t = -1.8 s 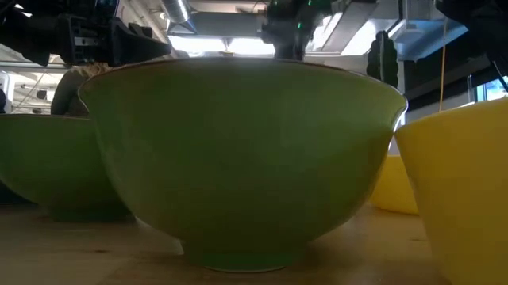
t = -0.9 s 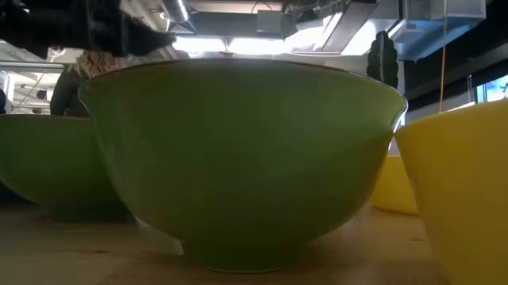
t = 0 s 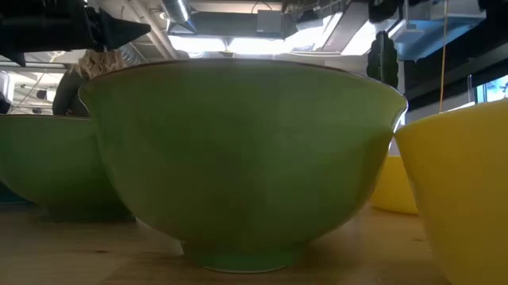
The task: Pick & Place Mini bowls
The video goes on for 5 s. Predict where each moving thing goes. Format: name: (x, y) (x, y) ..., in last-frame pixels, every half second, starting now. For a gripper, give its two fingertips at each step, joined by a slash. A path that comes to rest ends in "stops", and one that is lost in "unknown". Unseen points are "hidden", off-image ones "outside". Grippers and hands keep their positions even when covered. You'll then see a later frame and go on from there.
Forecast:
small yellow bowl: hidden hidden hidden hidden hidden hidden hidden hidden hidden (401, 114) (408, 28)
robot's left gripper: (149, 30)/(149, 30) (155, 41)/(155, 41) stops
robot's right gripper: outside (368, 19)/(367, 19) (368, 43)/(366, 44) (384, 77)/(384, 78) (412, 116)/(398, 119) (421, 148)/(403, 147) (427, 170)/(408, 167) (431, 187)/(415, 182) (417, 178)/(416, 178) (379, 90)/(379, 90) (392, 24)/(391, 24)

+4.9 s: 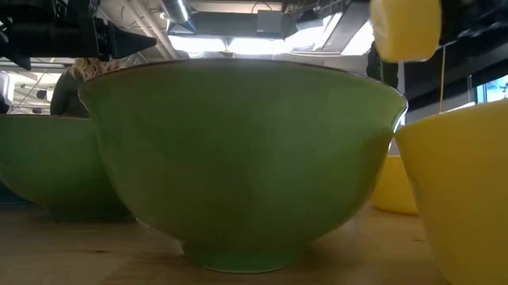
small yellow bowl: (406, 28) (420, 28) (392, 24) (353, 19) (318, 24) (295, 62) hidden hidden hidden hidden hidden
robot's right gripper: (386, 21)/(386, 21) (401, 32)/(400, 32) (399, 40)/(398, 40) (391, 1)/(391, 1) (305, 9)/(305, 9) (284, 43)/(284, 43) (297, 100)/(297, 99) (305, 132)/(305, 132) (307, 143)/(307, 143) stops

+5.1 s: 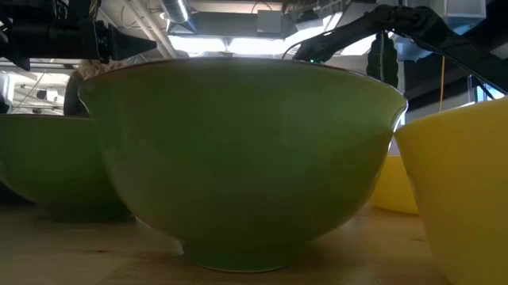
robot's left gripper: (155, 45)/(155, 45) (155, 45)/(155, 45) (155, 45)/(155, 45) (155, 45)/(155, 45) (155, 45)/(155, 45) (155, 45)/(155, 45) (155, 45)/(155, 45) (155, 45)/(155, 45) (155, 45)/(155, 45) (155, 35)/(155, 35) outside
robot's right gripper: (305, 144)/(306, 144) (304, 140)/(305, 139) (301, 124)/(302, 124) (298, 122)/(299, 123) (282, 26)/(283, 27) outside outside outside outside stops

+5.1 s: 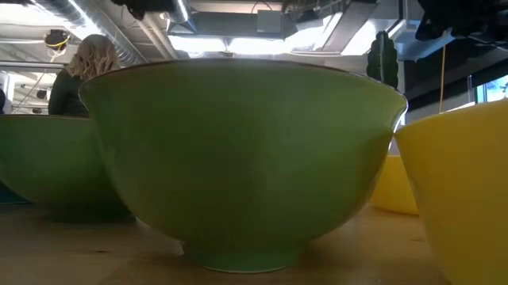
teal bowl: (30, 171) (30, 171) (30, 171) (30, 171) (30, 171) (30, 171) (45, 116) (64, 48) (84, 28) (105, 41) (125, 54)
robot's left gripper: (175, 15)/(175, 14) (130, 83)/(126, 81) (96, 113)/(68, 107) (87, 138)/(53, 135) (84, 162)/(47, 164) (72, 170)/(50, 170) (56, 153)/(54, 153) (115, 70)/(114, 69) (140, 78)/(140, 77) (139, 87)/(139, 87) (131, 79)/(131, 79)

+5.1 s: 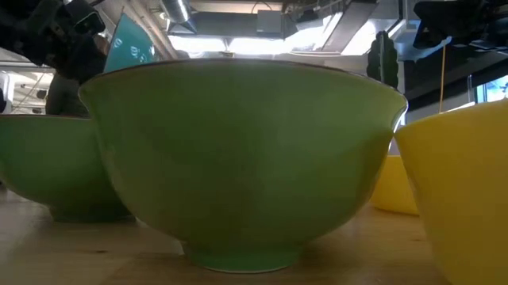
teal bowl: (129, 57) (164, 55) (198, 52) (225, 51) hidden hidden hidden hidden hidden hidden hidden
robot's left gripper: (133, 75)/(133, 74) (157, 15)/(157, 15) (199, 12)/(199, 12) (219, 62)/(219, 62) (210, 109)/(210, 109) (210, 120)/(210, 120) (211, 123)/(211, 123) (208, 136)/(208, 136) (207, 141)/(207, 141) (205, 141)/(207, 140) (210, 134)/(212, 132)

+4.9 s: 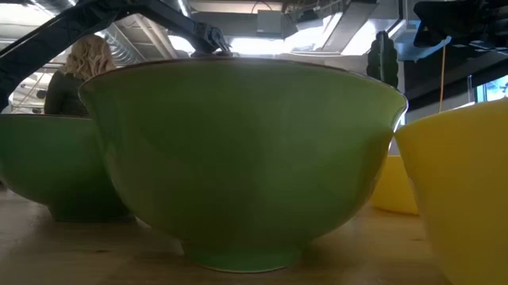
robot's left gripper: (209, 135)/(211, 133) (208, 126)/(208, 124) (211, 19)/(211, 18) outside outside outside (125, 33)/(125, 33) (127, 47)/(127, 47) (128, 40)/(128, 40) stops
robot's right gripper: outside outside outside outside outside outside (413, 0)/(412, 0) (412, 2)/(412, 2) outside (282, 11)/(282, 11) (226, 42)/(226, 50)

